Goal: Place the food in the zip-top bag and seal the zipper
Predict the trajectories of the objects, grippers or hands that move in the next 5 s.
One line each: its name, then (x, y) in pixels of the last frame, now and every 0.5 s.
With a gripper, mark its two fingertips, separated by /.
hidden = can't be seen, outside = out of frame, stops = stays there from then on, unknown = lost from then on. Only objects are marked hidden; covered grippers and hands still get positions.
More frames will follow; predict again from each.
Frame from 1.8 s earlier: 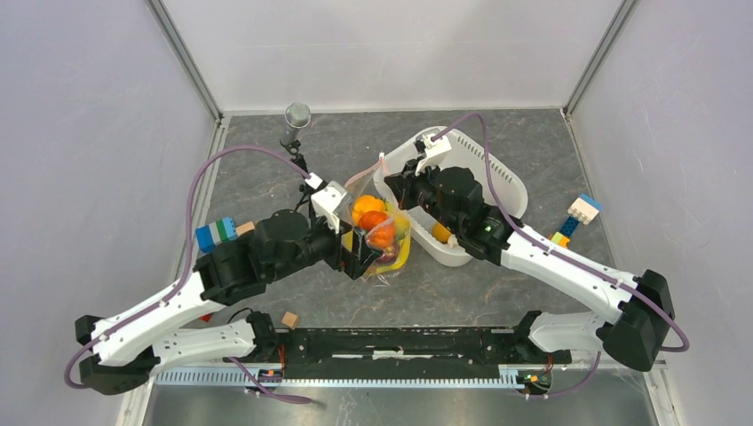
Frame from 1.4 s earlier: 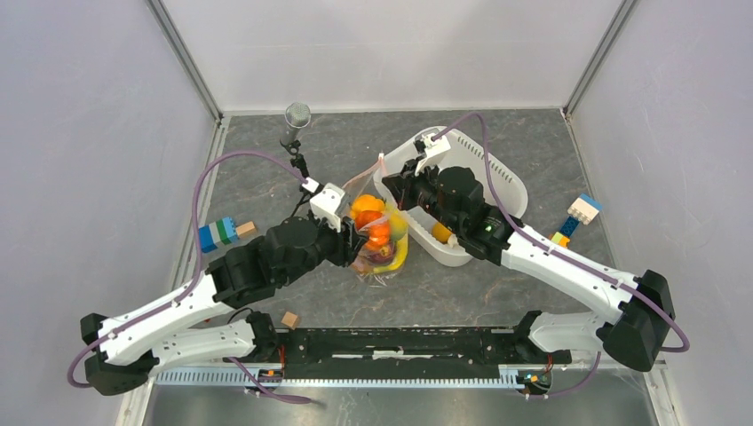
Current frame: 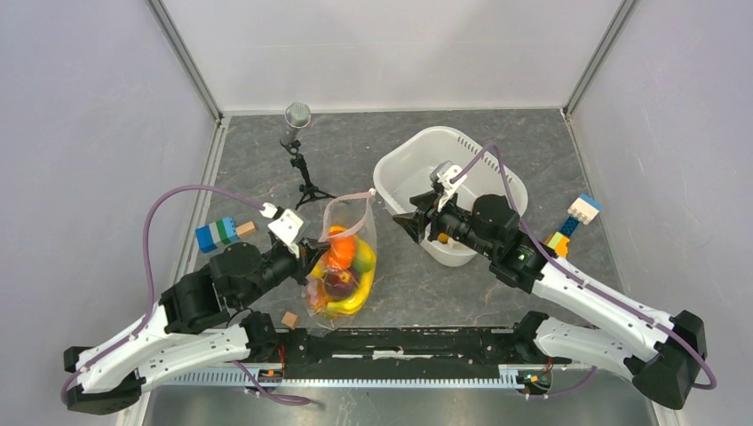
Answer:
red-orange toy carrot: hidden hidden (474, 222) (474, 222) (474, 222) (474, 222) (474, 222) (474, 222) (474, 221) (464, 206) (458, 195)
oval yellow-orange toy fruit: (448, 229) (448, 229) (448, 229) (443, 227) (438, 225) stops
dark purple toy mangosteen: hidden hidden hidden hidden (492, 217) (492, 217) (492, 217) (492, 217) (491, 221) (482, 206) (477, 199)
robot's left gripper: (330, 243)/(330, 243) (335, 252)/(335, 252) (335, 252)/(335, 252) (331, 253)/(331, 253) (333, 252)/(333, 252) (333, 246)/(333, 246) (320, 235)/(320, 235) (329, 234)/(329, 234) (334, 247)/(334, 247) (330, 259)/(330, 259) (327, 261)/(327, 261)
robot's right gripper: (394, 216)/(408, 200) (382, 241)/(394, 220) (434, 182)/(460, 174) (449, 223)/(477, 214) (434, 210)/(443, 206) (439, 180)/(447, 177) (431, 187)/(450, 177) (448, 176)/(471, 175) (464, 208)/(485, 211) (461, 200)/(462, 200) (455, 172)/(456, 172)

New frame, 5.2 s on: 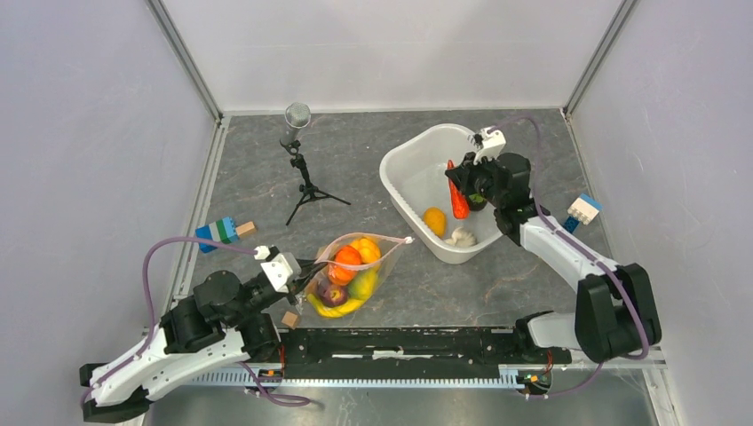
red-orange toy carrot: (456, 192) (415, 192) (373, 216) (364, 241) (358, 247) (355, 246) (355, 248) (352, 248) (350, 248) (351, 247) (360, 244)
robot's left gripper: (328, 260)/(328, 260) (327, 260)/(327, 260) (327, 260)/(327, 260) (323, 259)/(323, 259) (321, 258)/(321, 258) (319, 258)/(319, 258) (317, 260)/(317, 260) (314, 260)/(314, 260) (314, 260)/(314, 260) (312, 260)/(312, 260) (298, 246)/(298, 246)
robot's right gripper: (450, 170)/(451, 170) (407, 168)/(408, 167) (358, 199)/(358, 197) (348, 232)/(348, 230) (348, 244)/(347, 221) (374, 235)/(380, 208) (398, 255)/(403, 220) (391, 254)/(390, 230) (383, 255)/(383, 233) (379, 244)/(379, 239) (391, 219)/(391, 219)

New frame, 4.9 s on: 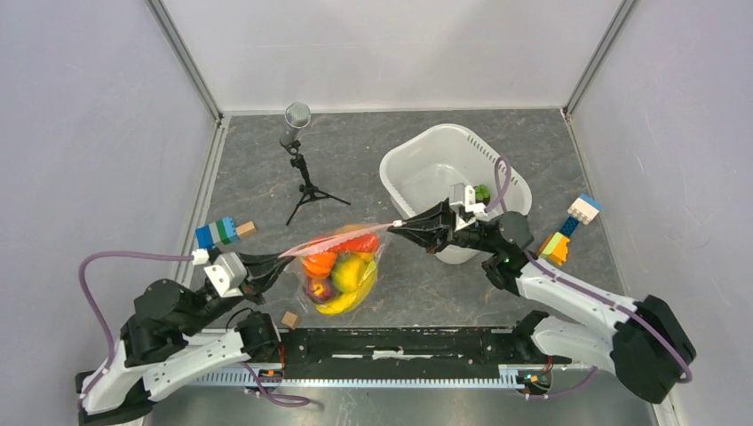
clear zip-top bag of toy food: (339, 267) (356, 255) (360, 250) (365, 253) (364, 257) (366, 260) (371, 263) stops
red-orange toy carrot: (355, 244) (376, 243) (382, 243) (385, 247) (384, 251) (386, 255) (388, 260) (389, 262) (389, 262) (391, 261) (393, 255)
robot's left gripper: (296, 251)/(296, 251) (321, 248)/(321, 248) (303, 229)/(316, 243) (300, 199)/(329, 237) (376, 190)/(395, 233) (405, 208)/(413, 237) (413, 224)/(414, 229) (413, 224)/(414, 231) (411, 223)/(413, 235) (414, 229)/(415, 232) (408, 227)/(409, 230)
robot's right gripper: (389, 224)/(389, 224) (393, 223)/(393, 223) (395, 220)/(395, 220) (396, 221)/(396, 221) (399, 221)/(399, 221) (403, 228)/(403, 228) (403, 230)/(403, 230) (404, 229)/(404, 229) (404, 228)/(404, 228) (405, 230)/(405, 230) (407, 224)/(407, 224)

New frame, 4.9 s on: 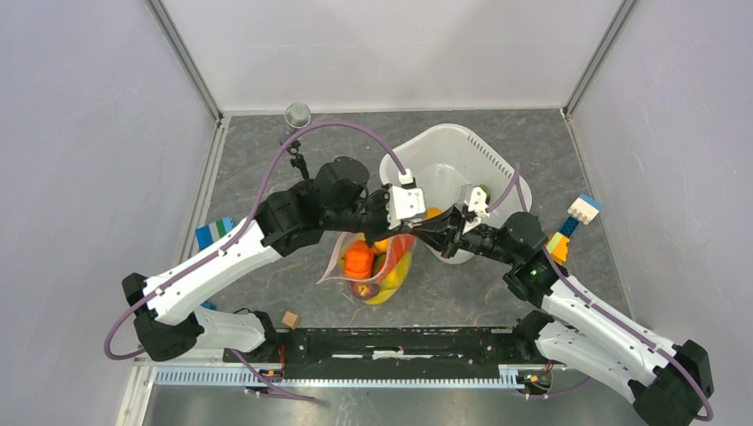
clear zip-top bag of toy food: (372, 264) (375, 261) (378, 264) (380, 266) (382, 265) (387, 258) (390, 255) (391, 254) (389, 254) (387, 253) (371, 232)
red-orange toy carrot: (393, 255) (391, 251) (392, 253) (393, 255) (394, 252) (400, 245) (403, 242) (404, 239) (403, 239) (402, 238) (381, 213)
robot's left gripper: (410, 228)/(410, 230) (392, 229)/(392, 231) (385, 234)/(386, 236) (390, 238)/(391, 241) (389, 237)/(390, 239) (373, 234)/(374, 237) (354, 241)/(355, 243) (341, 244)/(342, 247) (333, 244)/(334, 246) (326, 228)/(345, 264) (287, 204)/(322, 226)
robot's right gripper: (407, 225)/(407, 225) (417, 219)/(417, 219) (408, 238)/(418, 216) (399, 243)/(404, 216) (401, 234)/(401, 234) (411, 224)/(411, 224) (415, 220)/(415, 220) (416, 218)/(416, 218) (415, 218)/(415, 218) (414, 218)/(414, 218) (388, 194)/(388, 194)

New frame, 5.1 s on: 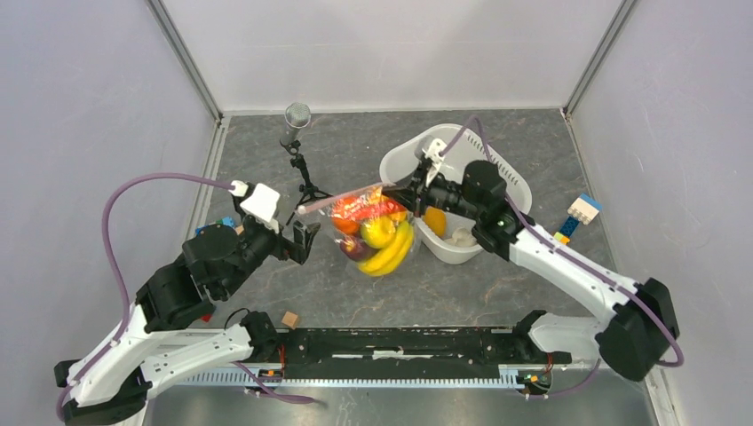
clear zip-top bag of toy food: (368, 228) (352, 215) (370, 268) (385, 298) (392, 302) (394, 302) (383, 278) (378, 257) (376, 248) stops
red-orange toy carrot: (378, 208) (369, 219) (389, 288) (408, 322) (412, 330) (411, 333) (402, 314) (408, 284) (411, 272) stops
white plastic basket: (454, 192) (454, 192) (454, 192) (454, 192) (454, 192) (454, 192) (455, 191) (466, 183) (470, 183) (468, 187) (467, 188)
oval yellow-orange toy fruit: (435, 221) (435, 221) hidden (435, 221) (435, 221) (435, 221) (436, 220) (446, 212) (451, 211) stops
robot's left gripper: (283, 203)/(319, 222) (244, 199)/(283, 209) (278, 198)/(316, 213) (309, 222)/(342, 236) (333, 277)/(360, 284) (344, 302)/(369, 307) (347, 276)/(373, 277) (332, 259)/(361, 260) (319, 254)/(348, 255) (302, 237)/(334, 236) (293, 220)/(327, 223)
robot's right gripper: (383, 188)/(383, 188) (381, 228)/(381, 228) (393, 271)/(392, 254) (399, 276)/(397, 246) (412, 309)/(417, 283) (421, 322)/(433, 305) (397, 301)/(411, 282) (398, 258)/(422, 239) (411, 268)/(433, 249) (404, 274)/(414, 241) (455, 207)/(491, 198)

